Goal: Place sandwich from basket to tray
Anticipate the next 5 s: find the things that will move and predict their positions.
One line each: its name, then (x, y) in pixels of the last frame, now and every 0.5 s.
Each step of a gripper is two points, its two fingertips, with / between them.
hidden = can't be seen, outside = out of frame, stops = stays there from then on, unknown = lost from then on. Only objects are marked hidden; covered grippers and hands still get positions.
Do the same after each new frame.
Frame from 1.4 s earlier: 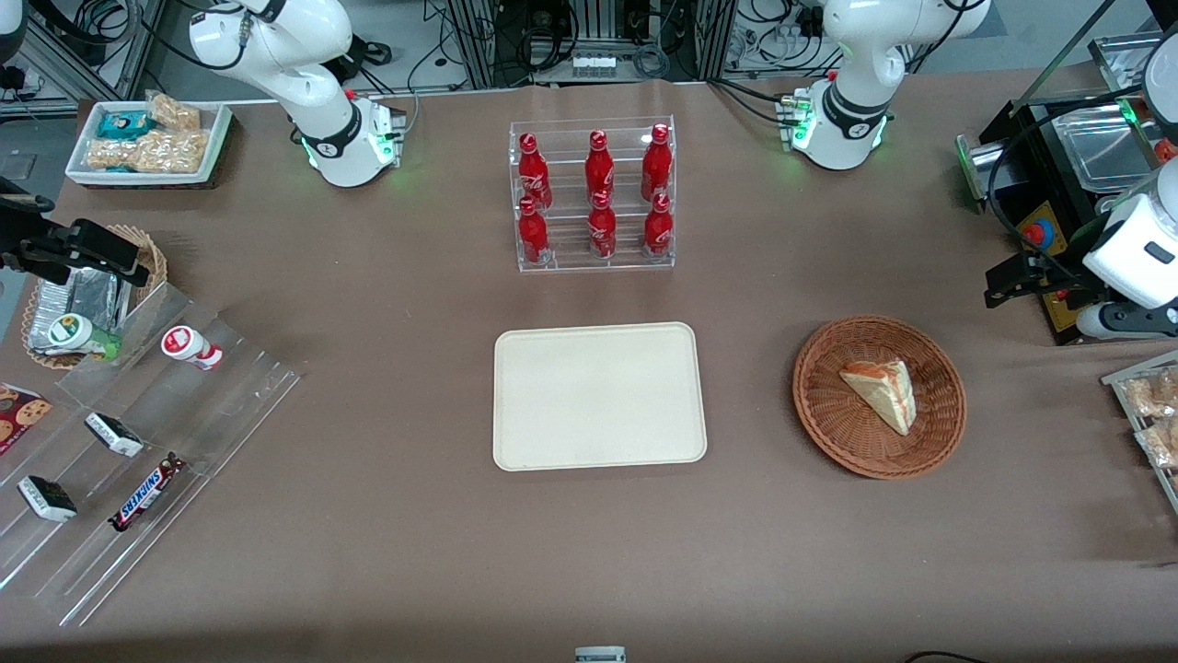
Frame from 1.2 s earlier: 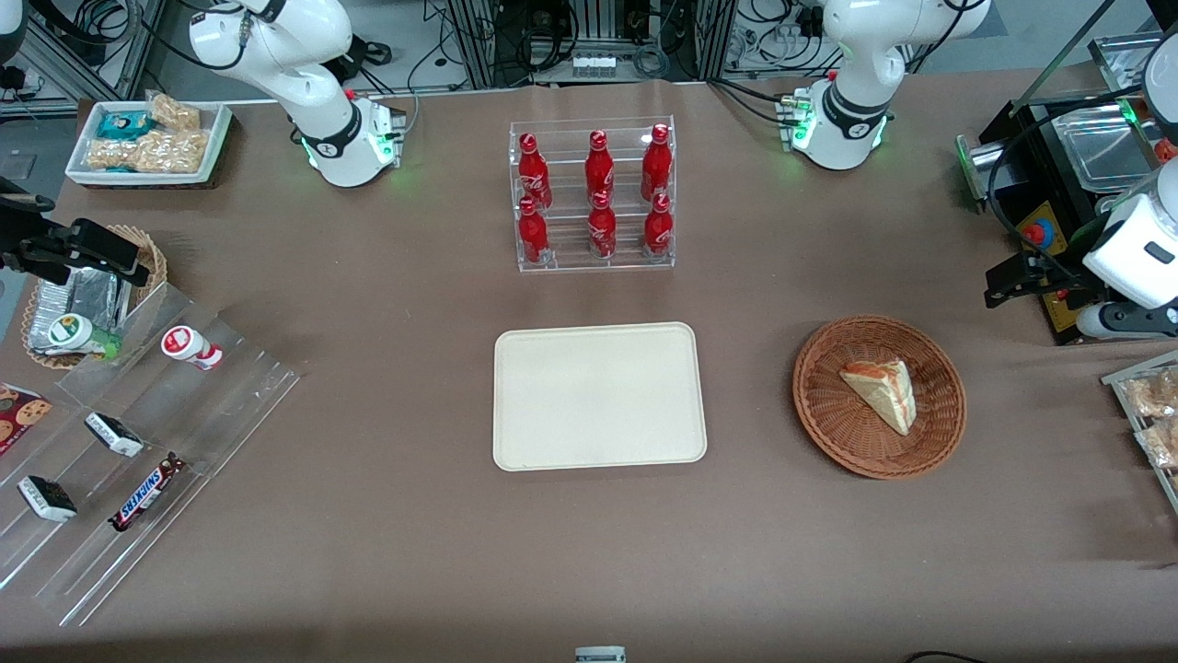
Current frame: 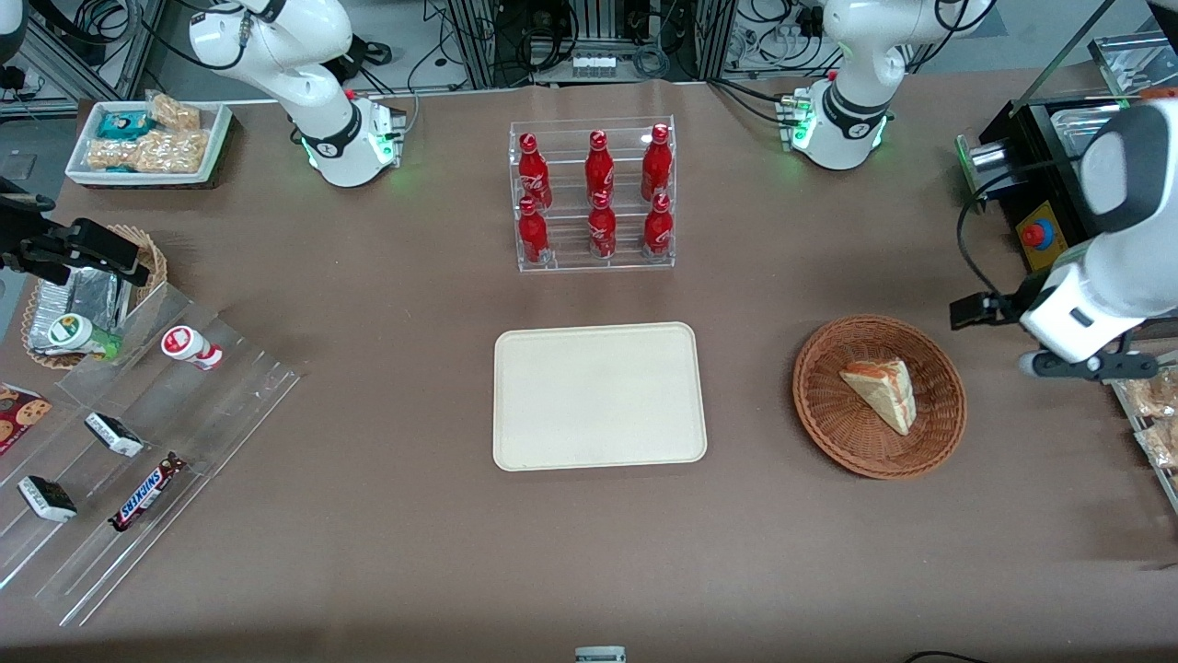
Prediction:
triangular sandwich: (883, 392) (883, 392) (883, 392) (883, 392) (882, 392) (854, 388) (729, 383) (638, 384) (604, 383) (593, 383) (593, 383)
gripper: (954, 325)/(1020, 325) (910, 357)/(965, 347) (892, 391)/(924, 353) (881, 403)/(907, 363) (882, 386)/(894, 367) (864, 380)/(870, 374) (729, 369)/(736, 364) (631, 361)/(638, 358) (595, 358)/(602, 357) (588, 365)/(607, 362) (594, 376)/(648, 367)

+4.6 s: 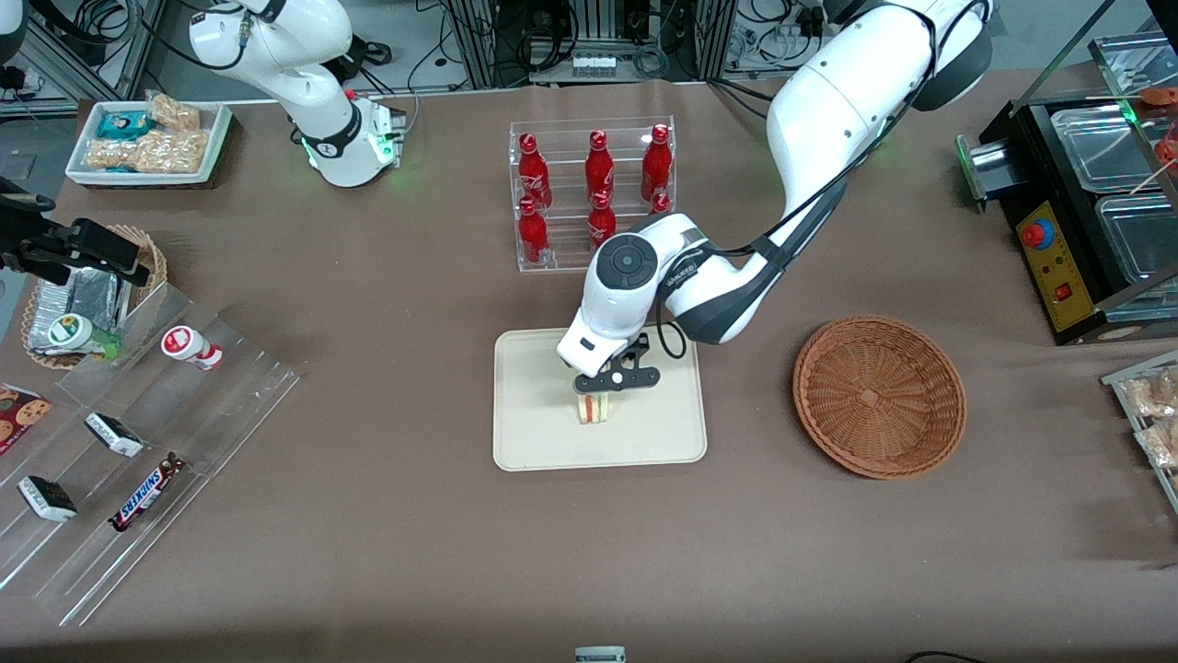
gripper: (584, 369)/(612, 366) (621, 382)/(676, 370) (727, 387)/(785, 371) (788, 365)/(855, 347) (813, 366)/(880, 345) (834, 373)/(901, 350) (860, 363)/(926, 341) (941, 294)/(1013, 287) (955, 240)/(1034, 251) stops

